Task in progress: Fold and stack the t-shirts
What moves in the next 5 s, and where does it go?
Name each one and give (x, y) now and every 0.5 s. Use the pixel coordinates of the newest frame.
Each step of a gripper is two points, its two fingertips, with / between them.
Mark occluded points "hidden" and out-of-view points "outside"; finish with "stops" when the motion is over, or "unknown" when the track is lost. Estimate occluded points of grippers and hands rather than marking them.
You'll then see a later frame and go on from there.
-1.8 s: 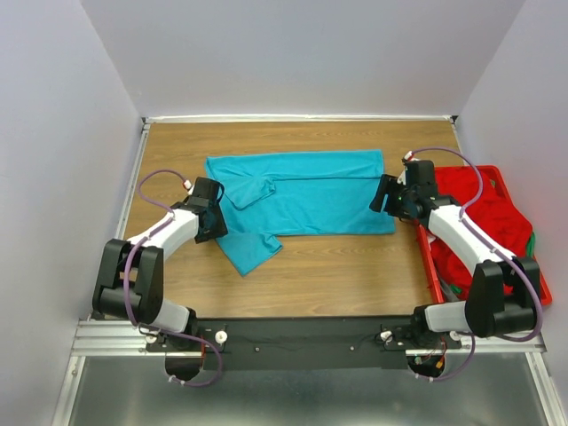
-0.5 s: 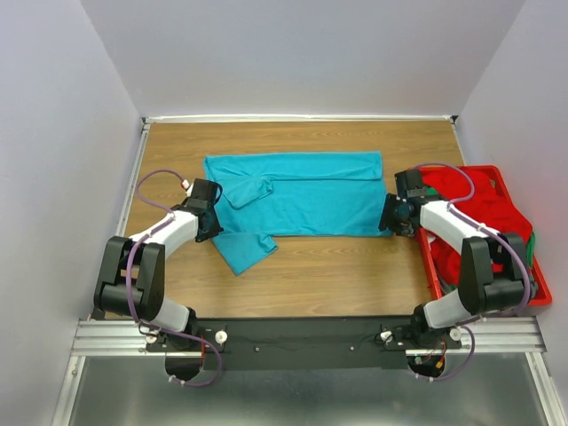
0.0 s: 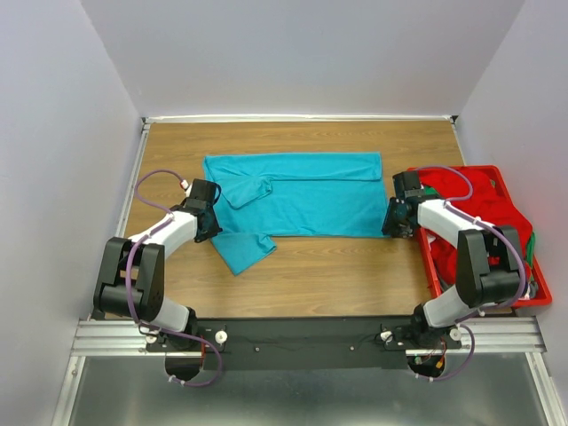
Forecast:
turquoise t-shirt: (290, 201) (290, 201) (288, 193) (290, 187) (291, 185) (292, 183) stops
robot's left gripper: (211, 234)/(211, 234) (209, 233)/(209, 233) (204, 207)/(204, 207) (208, 192)/(208, 192) (208, 191)/(208, 191) (209, 187)/(209, 187) (208, 183)/(210, 182) (195, 184)/(216, 176) (225, 226)/(240, 222) (235, 218)/(237, 218) (240, 171)/(240, 171)
robot's right gripper: (385, 233)/(393, 235) (388, 234)/(388, 234) (387, 207)/(387, 207) (385, 198)/(385, 198) (388, 199)/(388, 199) (387, 198)/(387, 198) (386, 197)/(390, 198) (350, 180)/(366, 181) (314, 210)/(333, 208) (317, 216)/(339, 214) (319, 215)/(340, 213)

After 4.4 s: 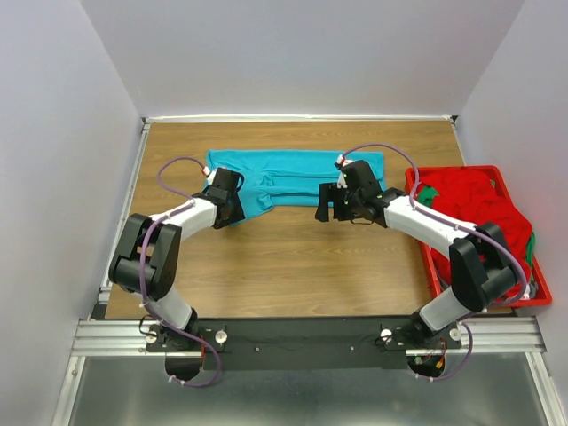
turquoise t-shirt: (292, 181) (293, 180) (295, 178) (295, 178) (296, 178) (296, 178) (294, 185) (288, 193) stops
robot's left gripper: (230, 220)/(239, 217) (237, 197)/(237, 197) (238, 158)/(238, 158) (222, 159)/(239, 154) (214, 189)/(220, 186) (204, 199)/(209, 196) (197, 202)/(201, 200) (192, 188)/(203, 182) (228, 164)/(237, 161) (236, 165)/(244, 163) (246, 159)/(253, 157)
robot's right gripper: (317, 216)/(338, 214) (318, 216)/(339, 213) (320, 215)/(342, 212) (325, 213)/(347, 210) (356, 195)/(370, 197) (368, 198)/(379, 201) (372, 207)/(379, 209) (354, 209)/(364, 210) (334, 213)/(344, 212) (335, 214)/(345, 213) (338, 216)/(348, 214)

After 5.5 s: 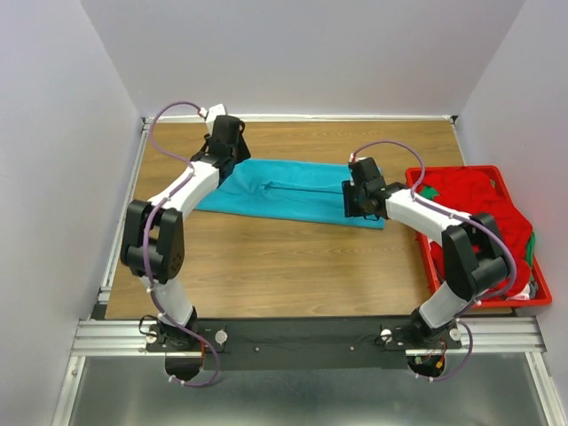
turquoise t-shirt: (288, 193) (292, 193) (295, 205) (291, 234) (292, 232) (294, 227) (296, 222) (301, 214) stops
robot's left gripper: (230, 156)/(243, 151) (226, 197)/(238, 193) (233, 176)/(246, 173) (256, 152)/(269, 152) (222, 106)/(246, 100) (186, 186)/(214, 177) (188, 197)/(216, 189) (214, 206)/(240, 203) (241, 237)/(264, 235) (256, 266)/(272, 265) (259, 276)/(273, 277)
robot's right gripper: (347, 212)/(357, 210) (354, 214)/(364, 214) (316, 262)/(325, 260) (279, 300)/(289, 295) (283, 211)/(294, 208) (262, 174)/(270, 172) (269, 170)/(276, 170) (289, 154)/(300, 154) (318, 177)/(332, 178) (347, 269)/(358, 272) (339, 276)/(348, 279)

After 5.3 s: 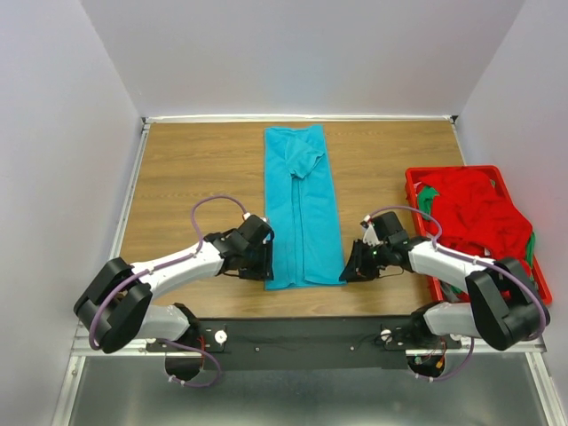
turquoise t-shirt: (303, 210) (303, 211) (304, 212) (303, 216) (301, 199) (299, 182) (298, 173) stops
robot's left gripper: (261, 278)/(273, 278) (263, 283)/(271, 283) (269, 284)/(273, 284) (269, 291)/(269, 291) (269, 216)/(269, 216) (266, 180)/(266, 180) (264, 177)/(264, 177) (264, 175)/(264, 175) (257, 179)/(263, 178) (266, 184)/(272, 183) (279, 207)/(282, 207)
robot's right gripper: (341, 278)/(344, 279) (343, 280)/(343, 280) (344, 280)/(344, 280) (345, 288)/(345, 288) (331, 210)/(331, 210) (335, 184)/(335, 184) (334, 180)/(334, 180) (331, 180)/(331, 180) (329, 178)/(334, 178) (316, 173)/(319, 173) (308, 193)/(308, 193)

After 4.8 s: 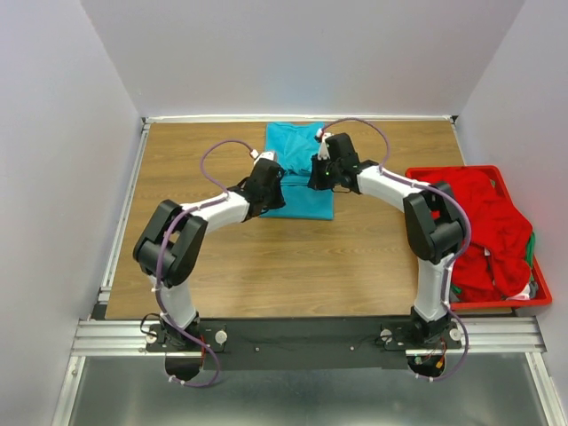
turquoise t-shirt: (296, 172) (296, 174) (295, 179) (288, 203) stops
robot's left gripper: (279, 200)/(282, 199) (280, 208)/(282, 208) (281, 219)/(282, 219) (275, 229)/(278, 228) (270, 203)/(272, 203) (265, 189)/(267, 189) (261, 226)/(265, 225) (259, 248)/(260, 247) (265, 200)/(267, 199) (258, 203)/(260, 202) (227, 182)/(243, 176)
robot's right gripper: (309, 185)/(309, 185) (304, 184)/(304, 184) (301, 163)/(303, 163) (303, 195)/(306, 195) (314, 198)/(316, 198) (317, 191)/(319, 192) (320, 222)/(323, 223) (323, 243)/(325, 245) (314, 199)/(317, 200) (316, 198)/(318, 200) (317, 198)/(330, 199)

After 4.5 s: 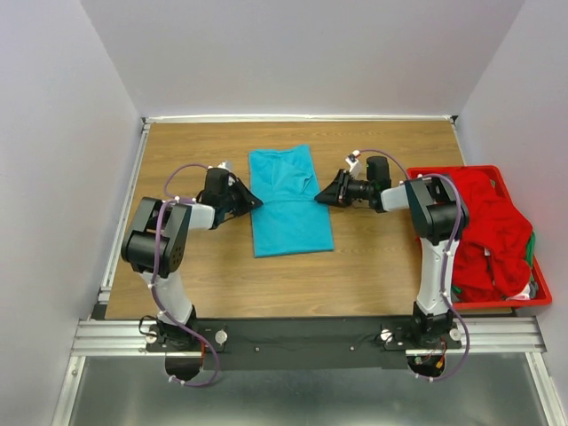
turquoise t-shirt: (288, 202) (288, 202) (288, 202) (288, 202) (289, 203) (291, 205) (292, 206) (292, 206) (299, 226) (304, 236) (304, 219)
robot's left gripper: (258, 203)/(260, 202) (227, 182)/(243, 176) (203, 206)/(226, 198) (212, 215)/(233, 208) (234, 237)/(256, 233) (247, 253)/(262, 252) (254, 257)/(266, 257) (262, 259)/(267, 259) (267, 274)/(267, 274) (273, 279)/(273, 279) (264, 229)/(264, 229)
robot's right gripper: (316, 198)/(318, 200) (317, 198)/(330, 199) (330, 243)/(342, 242) (327, 247)/(336, 246) (331, 248)/(331, 248) (334, 249)/(334, 249) (335, 250)/(335, 250) (335, 250)/(335, 250) (343, 272)/(343, 272) (352, 269)/(352, 269) (351, 216)/(351, 216)

